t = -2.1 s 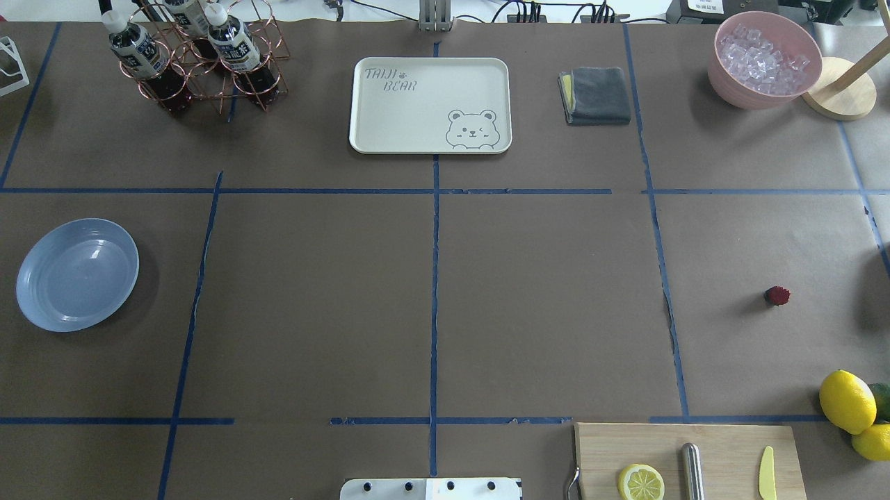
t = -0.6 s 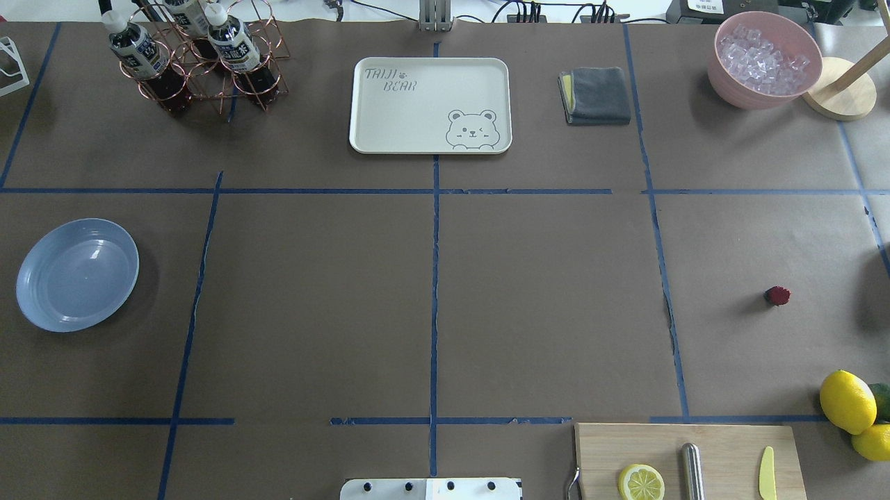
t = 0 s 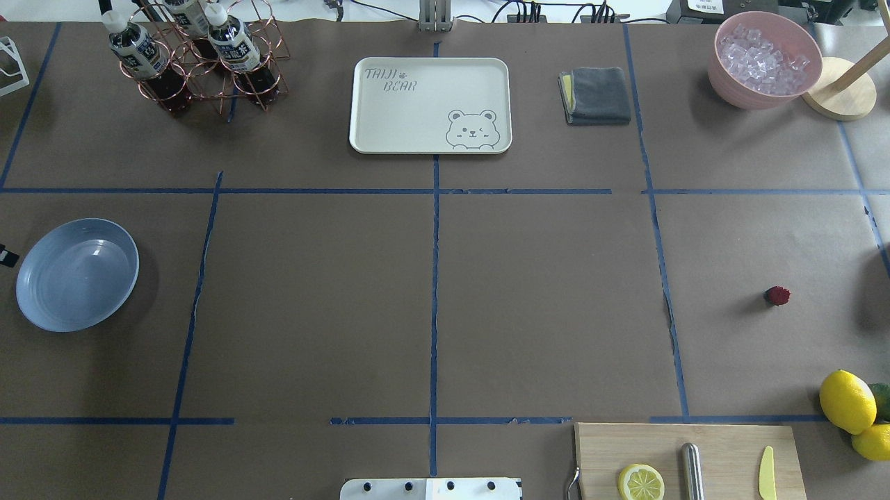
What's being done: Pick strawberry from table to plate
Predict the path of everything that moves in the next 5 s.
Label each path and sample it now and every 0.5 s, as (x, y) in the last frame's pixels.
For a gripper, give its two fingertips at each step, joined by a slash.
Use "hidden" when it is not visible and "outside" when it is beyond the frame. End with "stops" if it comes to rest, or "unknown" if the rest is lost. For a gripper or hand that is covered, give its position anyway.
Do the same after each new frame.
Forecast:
blue plate: (78, 275) (88, 274) (173, 270) (258, 265) (341, 266) (418, 290) (438, 301) stops
robot's left gripper: outside/(19, 265) (15, 271)/(45, 278) (49, 277)/(51, 278) (115, 258)/(117, 258) (301, 288)/(303, 287) (384, 316)/(386, 315) (383, 325)/(395, 319) (380, 326)/(415, 310) stops
robot's right gripper: outside outside outside outside outside outside outside (853, 239)/outside (756, 266)/(803, 266) (750, 296)/(798, 296) (757, 298)/(782, 298)

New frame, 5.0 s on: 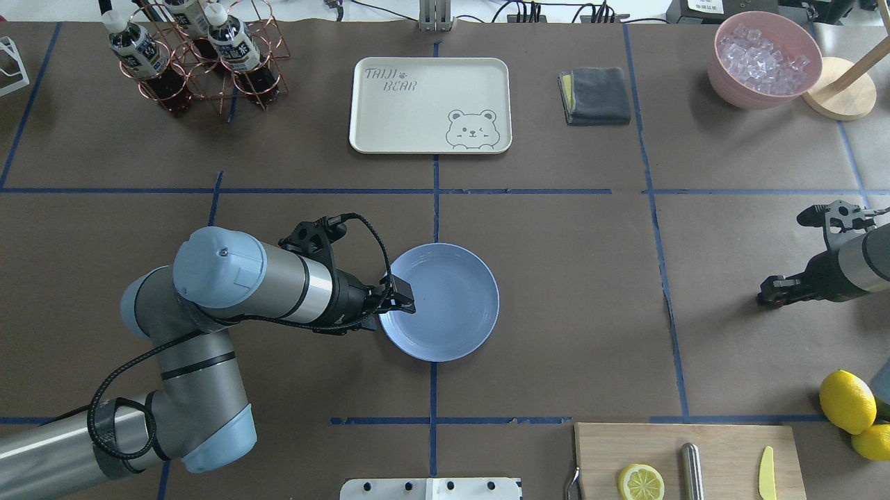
red strawberry: (777, 296) (713, 278) (552, 291) (459, 301) hidden hidden hidden hidden (442, 301) stops
robot's left gripper: (379, 325)/(415, 308) (382, 323)/(418, 306) (370, 294)/(406, 275) (298, 247)/(332, 223) (279, 242)/(314, 217) (278, 242)/(314, 216) (275, 242)/(313, 214) (215, 254)/(259, 234) (110, 245)/(155, 252) outside/(2, 238) outside
robot's right gripper: (757, 299)/(783, 298) (696, 273)/(713, 275) (529, 293)/(545, 300) (445, 296)/(462, 304) (426, 294)/(442, 301) (428, 300)/(448, 309) (418, 285)/(465, 306) (546, 267)/(596, 285) (755, 247)/(809, 248) outside outside

